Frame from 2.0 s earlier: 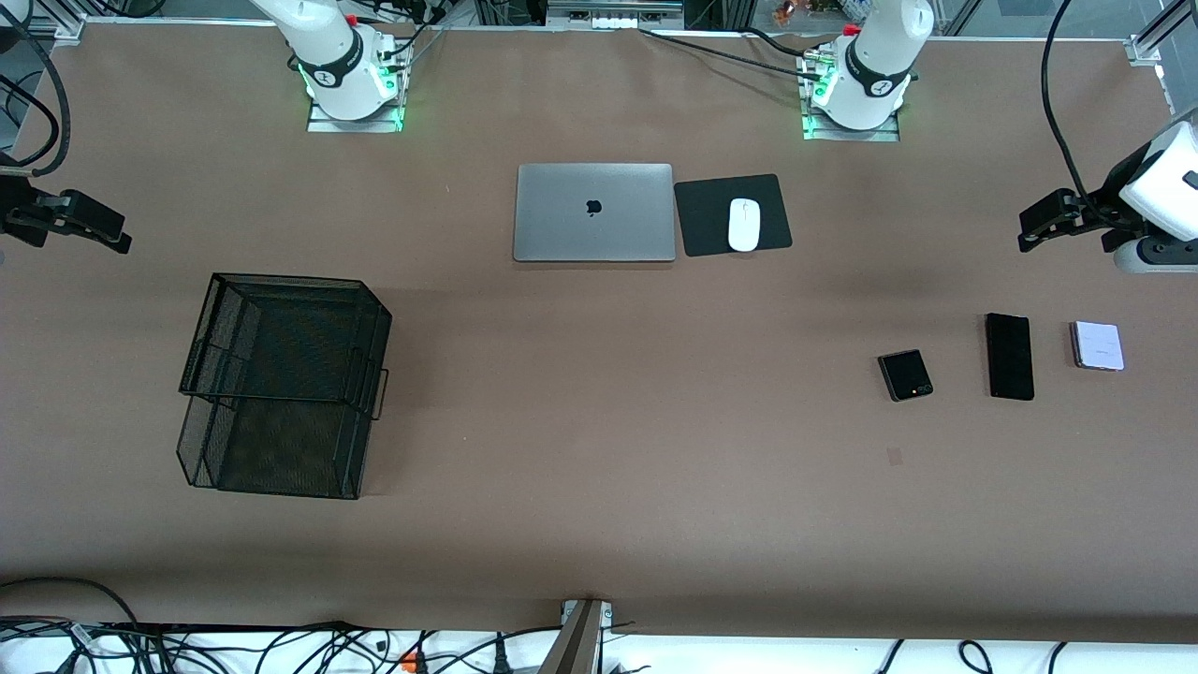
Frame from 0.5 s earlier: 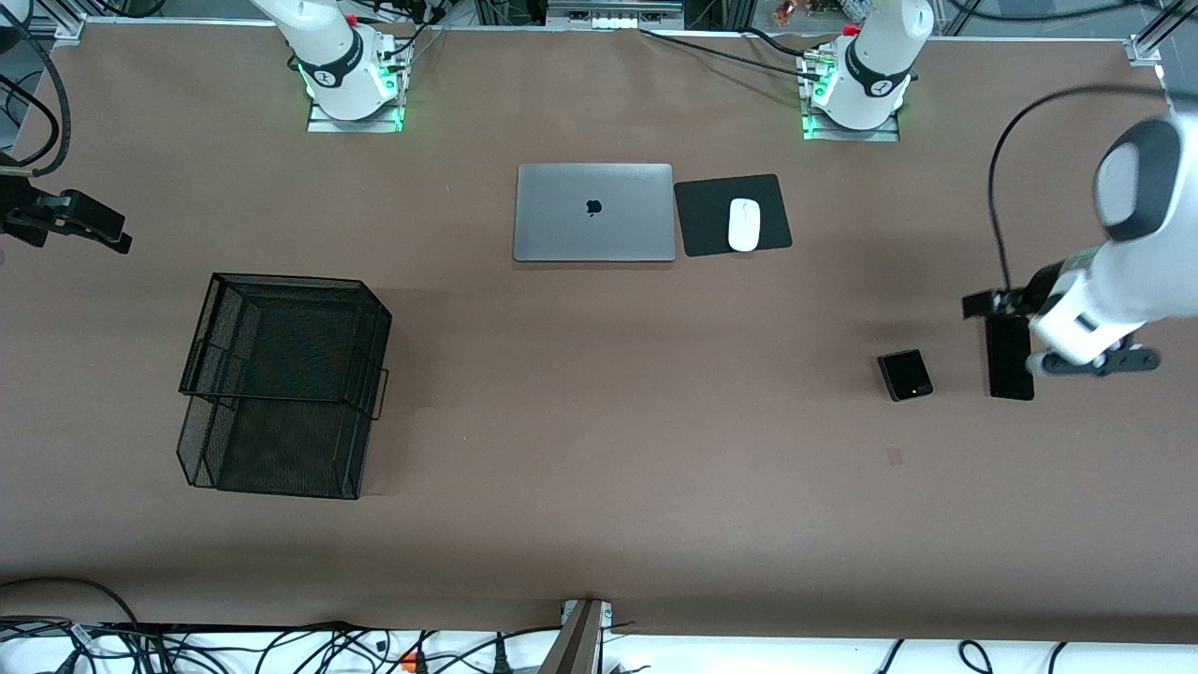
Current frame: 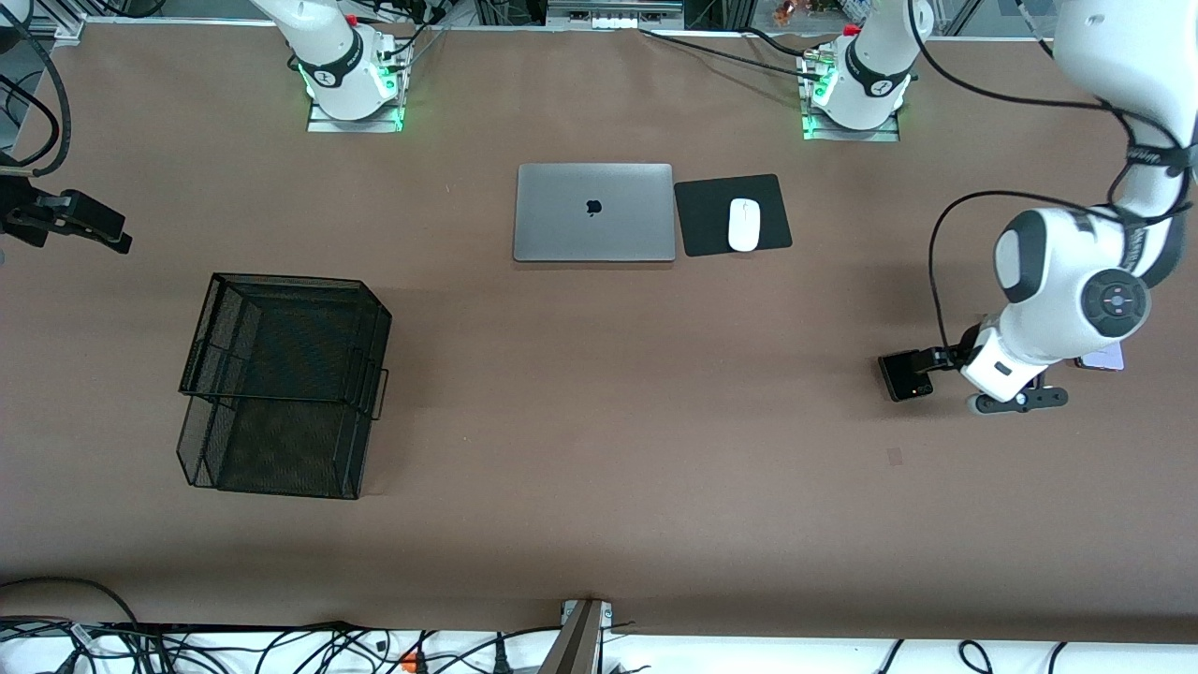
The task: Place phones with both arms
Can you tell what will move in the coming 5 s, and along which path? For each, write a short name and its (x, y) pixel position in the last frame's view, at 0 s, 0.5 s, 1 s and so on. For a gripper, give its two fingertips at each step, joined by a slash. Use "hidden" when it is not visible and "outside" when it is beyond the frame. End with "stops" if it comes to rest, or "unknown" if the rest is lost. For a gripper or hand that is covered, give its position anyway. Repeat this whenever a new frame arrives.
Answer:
small square black folded phone: (904, 374) (904, 374) (903, 375) (894, 379) (885, 383) (782, 369) (661, 351) (616, 344) stops
robot's left gripper: (918, 367)/(970, 362) (890, 373)/(937, 367) (881, 372)/(927, 366) (878, 374)/(915, 368) (869, 375)/(911, 372) (724, 351)/(767, 350) (600, 334)/(641, 334) (589, 335)/(636, 334) (663, 345)/(718, 345) (815, 367)/(876, 377) (921, 369)/(983, 379)
robot's right gripper: (47, 241)/(124, 248) (47, 241)/(124, 248) (47, 241)/(124, 248) (47, 241)/(124, 248) (47, 241)/(124, 248) (48, 241)/(125, 248) (49, 242)/(127, 249) (66, 249)/(141, 254) (113, 260)/(188, 260) (304, 274)/(373, 275) (514, 261)/(574, 266)

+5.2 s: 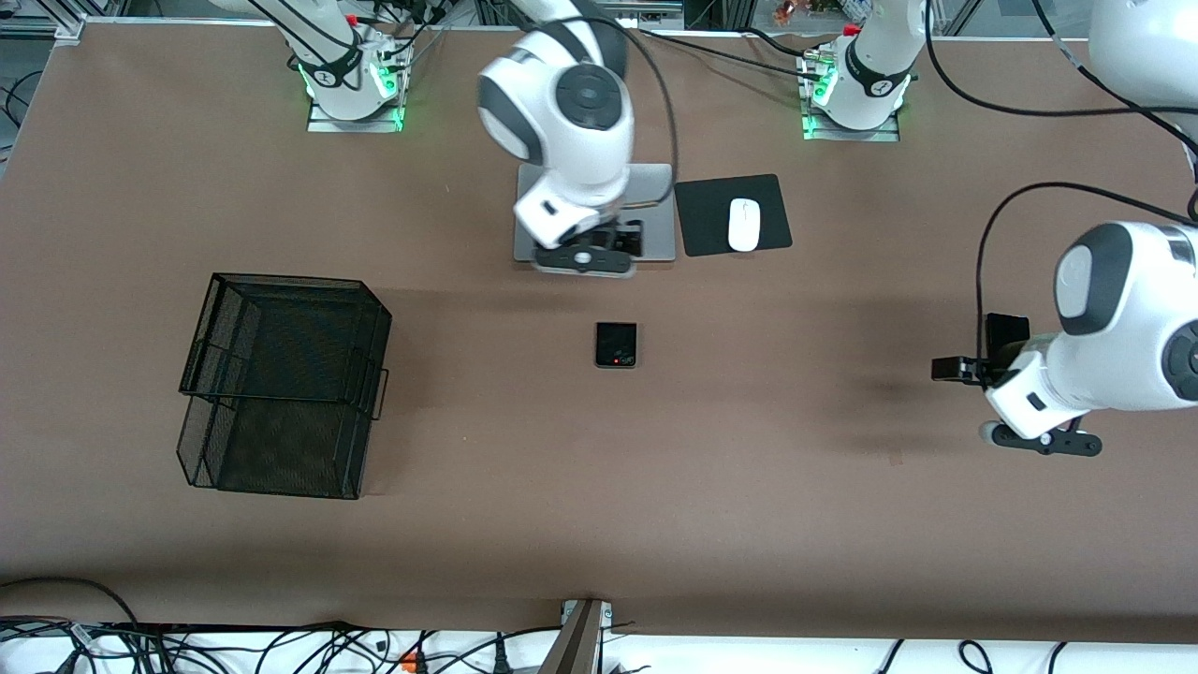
small square black folded phone: (616, 344) (616, 344) (616, 344) (615, 345) (612, 347) (612, 349) (599, 340) (519, 323) (369, 333) (232, 345) (233, 350)
robot's left gripper: (938, 373)/(998, 380) (952, 375)/(1009, 379) (962, 375)/(1018, 377) (960, 375)/(1016, 377) (960, 374)/(1016, 377) (964, 373)/(1019, 375) (991, 349)/(1048, 353) (992, 358)/(1043, 364) (997, 359)/(1046, 365) (984, 357)/(1030, 363) (984, 358)/(1030, 364)
robot's right gripper: (561, 259)/(618, 265) (601, 283)/(652, 287) (596, 308)/(645, 312) (593, 322)/(640, 325) (589, 330)/(636, 334) (590, 337)/(629, 339) (587, 329)/(629, 332) (494, 300)/(544, 305) (302, 302)/(356, 303) (205, 323)/(254, 322) (213, 332)/(258, 334)

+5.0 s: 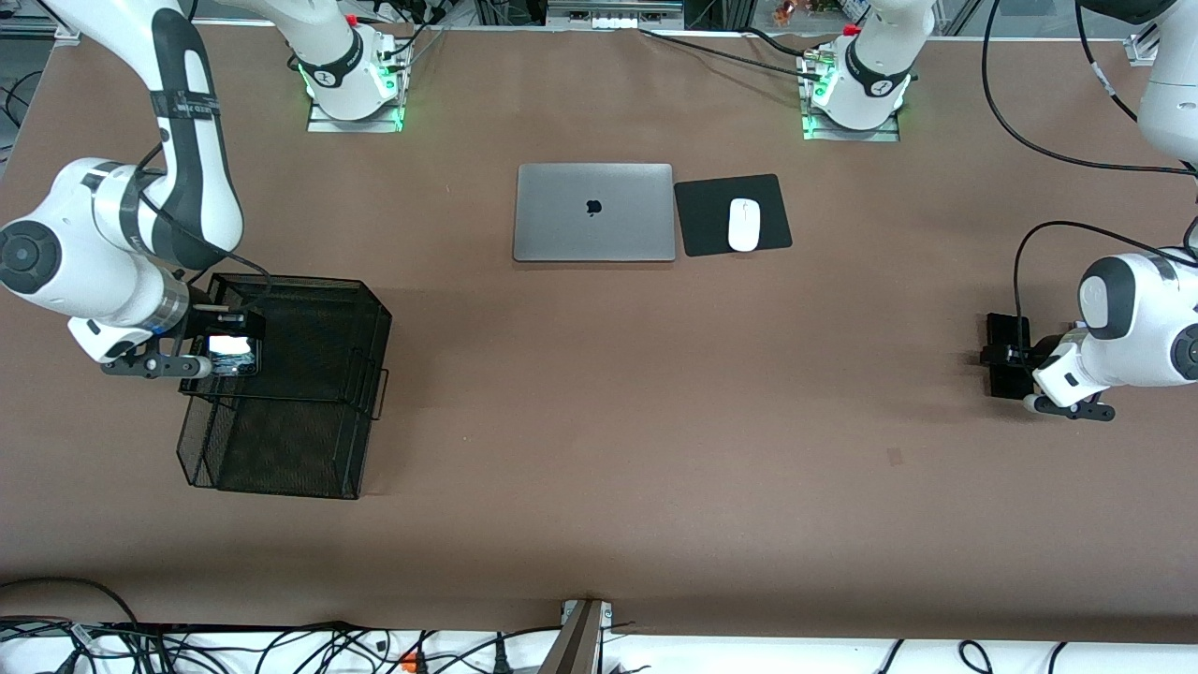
long black smartphone: (1009, 356) (1009, 356) (1005, 353) (974, 350) (787, 358) (651, 362) (622, 356) stops
robot's left gripper: (984, 358)/(1030, 364) (986, 357)/(1033, 367) (988, 358)/(1027, 366) (965, 351)/(1006, 362) (763, 361)/(805, 364) (624, 373)/(661, 370) (600, 357)/(640, 355) (673, 369)/(722, 361) (845, 382)/(902, 382) (970, 375)/(1027, 382) (988, 370)/(1045, 379)
robot's right gripper: (212, 332)/(257, 334) (198, 332)/(253, 336) (178, 328)/(238, 330) (197, 321)/(261, 323) (195, 318)/(259, 320) (230, 316)/(295, 317) (243, 319)/(308, 321) (260, 325)/(325, 327) (363, 337)/(425, 337) (533, 323)/(588, 316) (603, 315)/(651, 302)

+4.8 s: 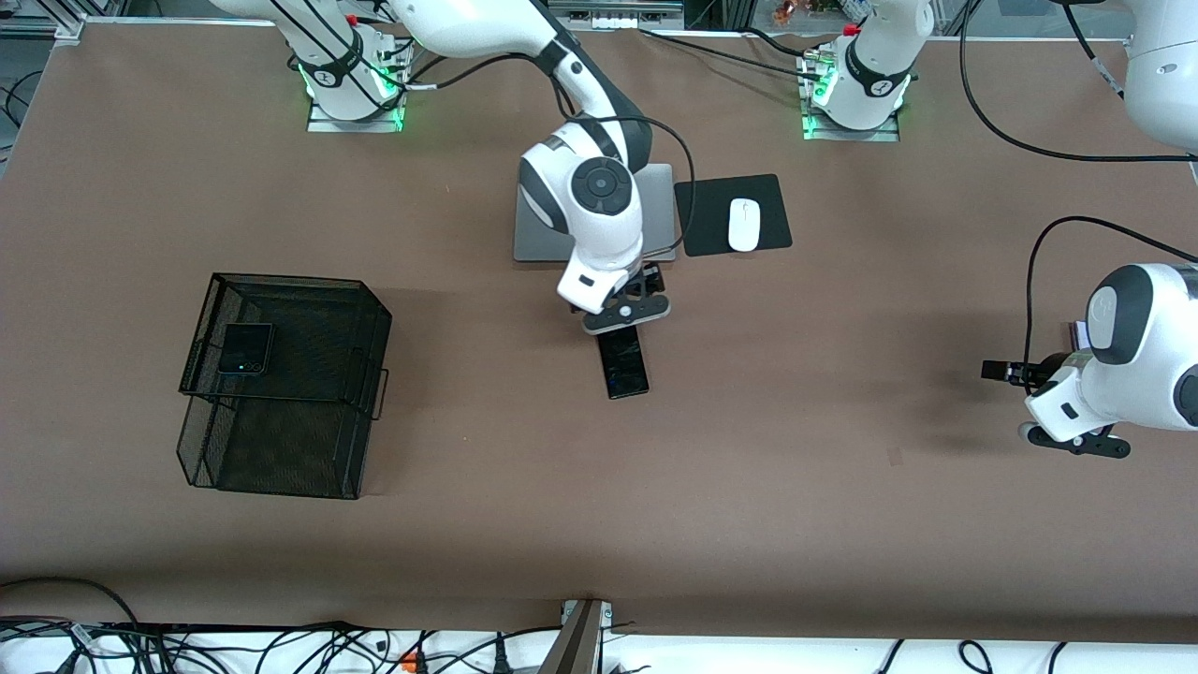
long black smartphone: (620, 354) (620, 354) (620, 354) (620, 354) (624, 353) (625, 348) (544, 333) (388, 330) (292, 335) (303, 337) (307, 337)
robot's left gripper: (988, 371)/(1046, 379) (986, 370)/(1043, 379) (985, 370)/(1042, 379) (985, 370)/(1042, 378) (989, 369)/(1046, 377) (1030, 349)/(1084, 358) (1083, 343)/(1135, 353) (1082, 339)/(1133, 348) (1077, 336)/(1127, 345) (1073, 342)/(1122, 350) (1066, 348)/(1107, 357)
robot's right gripper: (591, 315)/(641, 303) (604, 327)/(651, 313) (595, 349)/(641, 335) (595, 353)/(639, 340) (600, 353)/(637, 342) (605, 348)/(643, 337) (539, 316)/(587, 312) (350, 311)/(402, 314) (263, 319)/(313, 321) (281, 318)/(327, 320) (283, 321)/(340, 325)

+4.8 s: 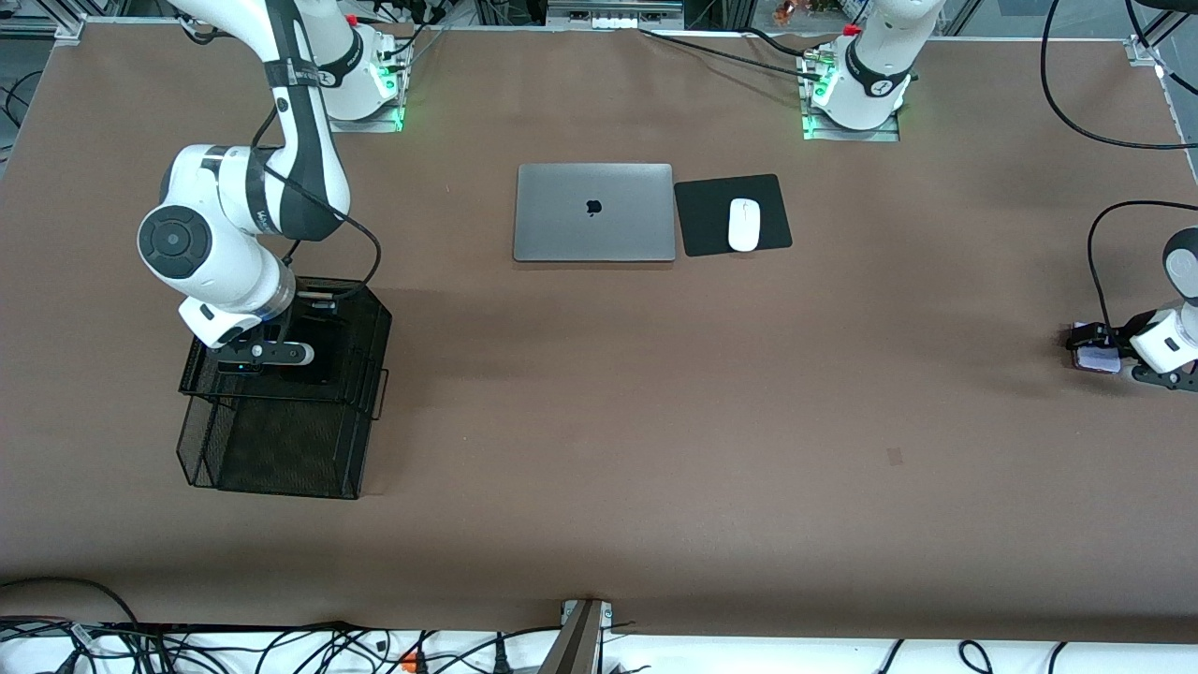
lavender folded phone: (1097, 346) (1097, 363) (928, 376) (755, 384) (616, 369) (605, 369) stops
robot's left gripper: (1071, 345)/(1113, 353) (1070, 354)/(1116, 369) (930, 358)/(969, 384) (723, 377)/(764, 394) (591, 363)/(630, 371) (611, 373)/(659, 380) (775, 343)/(837, 345) (961, 304)/(1036, 311) (1037, 270)/(1117, 270) (1056, 257)/(1130, 253) (1057, 255)/(1131, 251)
robot's right gripper: (284, 319)/(339, 322) (271, 316)/(332, 318) (221, 296)/(289, 300) (217, 295)/(285, 301) (215, 294)/(283, 302) (218, 295)/(285, 303) (286, 299)/(352, 305) (486, 309)/(543, 321) (570, 334)/(620, 347) (580, 353)/(627, 369) (580, 354)/(626, 368)

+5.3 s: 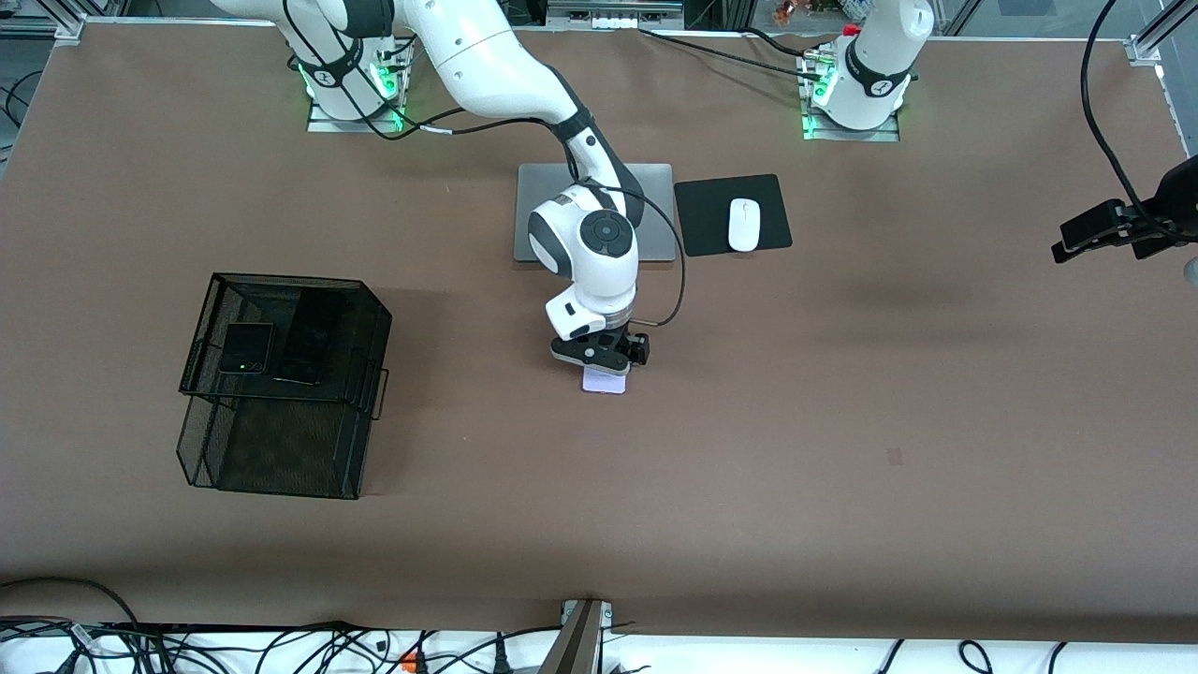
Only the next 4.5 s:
lavender folded phone: (605, 369) (603, 367) (542, 367) (463, 369) (261, 440) (215, 472) (251, 474) (269, 463) (279, 451) (279, 451)
robot's right gripper: (581, 356)/(626, 369) (584, 357)/(625, 367) (571, 327)/(618, 338) (432, 348)/(488, 353) (230, 421)/(291, 415) (182, 458)/(238, 452) (231, 458)/(280, 455) (246, 440)/(293, 443) (226, 429)/(280, 435) (157, 367)/(224, 370)

